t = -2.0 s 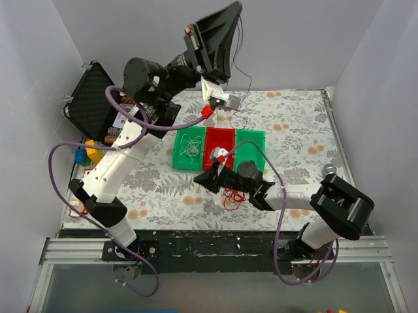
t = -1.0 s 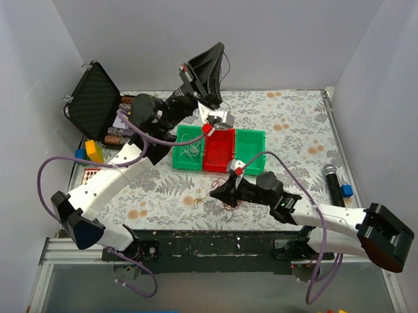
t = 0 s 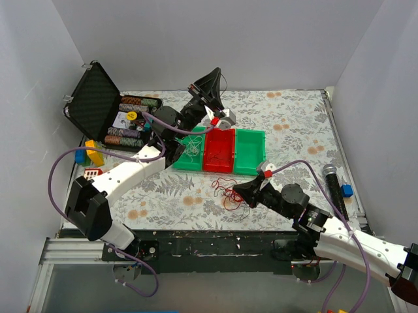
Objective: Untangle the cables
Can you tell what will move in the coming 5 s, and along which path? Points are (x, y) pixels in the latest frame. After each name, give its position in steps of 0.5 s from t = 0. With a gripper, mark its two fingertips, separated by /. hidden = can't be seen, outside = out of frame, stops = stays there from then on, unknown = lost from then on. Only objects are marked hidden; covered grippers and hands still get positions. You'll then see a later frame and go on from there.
thin black cable: (222, 123) (221, 123) (221, 128) (221, 144) (222, 148) (224, 151) stops
robot's left gripper: (219, 69)/(220, 70) (222, 55)/(223, 56) (218, 83)/(218, 84) (214, 107)/(214, 108) (218, 131)/(217, 131) (222, 125)/(218, 135) (222, 127)/(214, 147) (228, 121)/(220, 144) (225, 133)/(218, 153) (218, 138)/(215, 158) (220, 141)/(219, 149)
robot's right gripper: (233, 187)/(233, 187) (232, 188)/(232, 188) (232, 188)/(232, 188) (234, 186)/(234, 186) (237, 187)/(237, 187) (240, 187)/(240, 187) (241, 184)/(241, 184) (235, 189)/(238, 186) (239, 159)/(249, 155) (238, 152)/(248, 152) (235, 147)/(245, 148)

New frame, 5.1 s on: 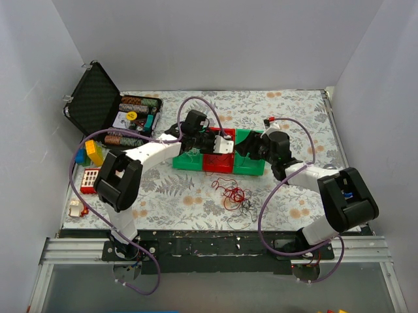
white cable: (191, 148) (193, 149) (192, 158) (191, 162) (191, 162) (191, 162) (191, 162) (191, 162) (191, 162) hidden hidden
robot's left gripper: (221, 142)/(220, 150) (222, 144)/(221, 150) (220, 149)/(219, 155) (222, 150)/(221, 156) (214, 126)/(217, 136) (187, 92)/(196, 103) (189, 98)/(197, 109) (195, 118)/(200, 132) (210, 177)/(207, 188) (216, 177)/(212, 186) (216, 165)/(214, 173)
robot's right gripper: (235, 146)/(245, 147) (235, 146)/(246, 150) (235, 147)/(240, 149) (231, 146)/(233, 146) (220, 143)/(220, 143) (208, 147)/(208, 147) (207, 147)/(212, 146) (205, 131)/(219, 128) (230, 159)/(239, 157) (236, 186)/(243, 183) (241, 197)/(241, 197)

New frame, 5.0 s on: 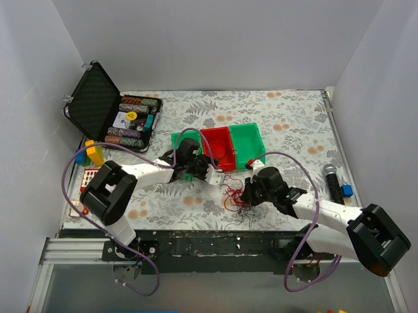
robot's left gripper: (216, 164)/(214, 173) (219, 155)/(218, 164) (238, 189)/(231, 201) (234, 205)/(228, 210) (237, 212)/(231, 215) (239, 214)/(234, 217) (240, 215)/(239, 215) (245, 195)/(244, 195) (236, 204)/(226, 210) (239, 206)/(230, 212) (241, 213)/(235, 217)
robot's right gripper: (241, 197)/(241, 197) (240, 198)/(244, 196) (247, 183)/(248, 183) (253, 180)/(254, 180) (250, 178)/(250, 178) (247, 179)/(247, 179) (245, 181)/(245, 181) (237, 187)/(237, 187) stops

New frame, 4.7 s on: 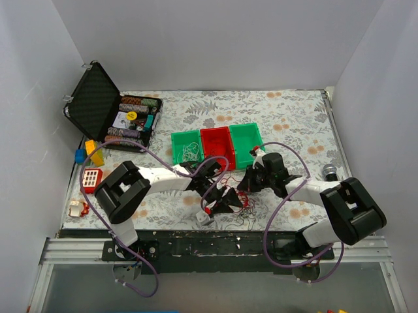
thin black cable: (244, 213) (244, 213) (244, 213) (241, 208) (225, 169) (206, 120) (199, 110) (198, 121) (197, 128) (197, 131) (197, 133)
thin black cable: (241, 218) (241, 218) (241, 218) (239, 213) (224, 174) (204, 128) (200, 121) (199, 135) (196, 142) (196, 145) (196, 148)
robot's left gripper: (242, 207)/(234, 213) (241, 214)/(236, 218) (240, 218)/(239, 219) (239, 209)/(239, 210) (235, 148)/(235, 148) (194, 57)/(196, 58) (186, 80)/(188, 81) (183, 87)/(185, 89) (185, 91)/(186, 92) (184, 92)/(186, 94) (184, 97)/(185, 98)
robot's right gripper: (238, 187)/(238, 187) (238, 185)/(238, 185) (238, 184)/(238, 184) (237, 183)/(237, 183) (236, 182)/(236, 182) (246, 186)/(246, 186) (233, 159)/(236, 158) (230, 166)/(235, 165) (229, 172)/(234, 172) (228, 172)/(229, 172) (222, 160)/(222, 160)

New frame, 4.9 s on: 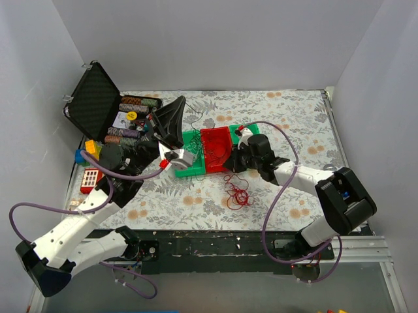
thin black cable: (197, 133) (194, 134) (193, 133) (193, 133) (193, 133) (195, 132) (196, 124) (197, 141) (197, 145) (197, 144) (198, 126)
thin black cable: (197, 147) (193, 150) (192, 149) (193, 149) (193, 150) (194, 149) (196, 138) (195, 156) (195, 159) (193, 166) (188, 176)
robot's left gripper: (184, 97)/(186, 98) (182, 97)/(183, 98) (183, 98)/(184, 99) (183, 98)/(184, 100) (182, 99)/(184, 100) (183, 98)/(184, 100) (186, 92)/(187, 94) (190, 112)/(191, 113) (193, 119)/(194, 121) (194, 114)/(194, 116) (194, 85)/(195, 86)
robot's right gripper: (223, 165)/(223, 165) (217, 142)/(217, 142) (215, 144)/(217, 143) (211, 146)/(219, 143) (214, 136)/(225, 133) (221, 161)/(230, 157) (217, 174)/(224, 169) (223, 146)/(235, 132) (200, 154)/(207, 137) (190, 150)/(190, 148) (185, 165)/(185, 165)

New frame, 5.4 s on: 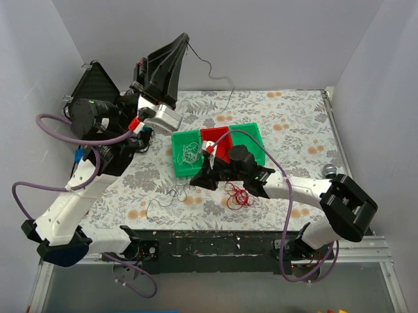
thin black cable: (217, 78) (200, 105) (220, 111) (227, 126) (224, 140) (220, 147) (220, 148) stops
robot's left gripper: (187, 34)/(189, 35) (197, 61)/(198, 62) (218, 80)/(219, 82) (229, 87)/(229, 88) (230, 98)/(230, 99) (231, 117)/(231, 118) (224, 122)/(225, 125) (218, 133)/(219, 135) (207, 107)/(222, 124) (149, 91)/(173, 101) (150, 101)/(172, 109)
robot's right gripper: (189, 183)/(189, 183) (204, 174)/(205, 171) (226, 174)/(226, 174) (244, 172)/(244, 172) (248, 171)/(248, 171) (250, 172)/(250, 172) (250, 171)/(250, 171) (250, 171)/(250, 171) (231, 175)/(238, 170) (173, 192)/(176, 175) (168, 200)/(167, 186)

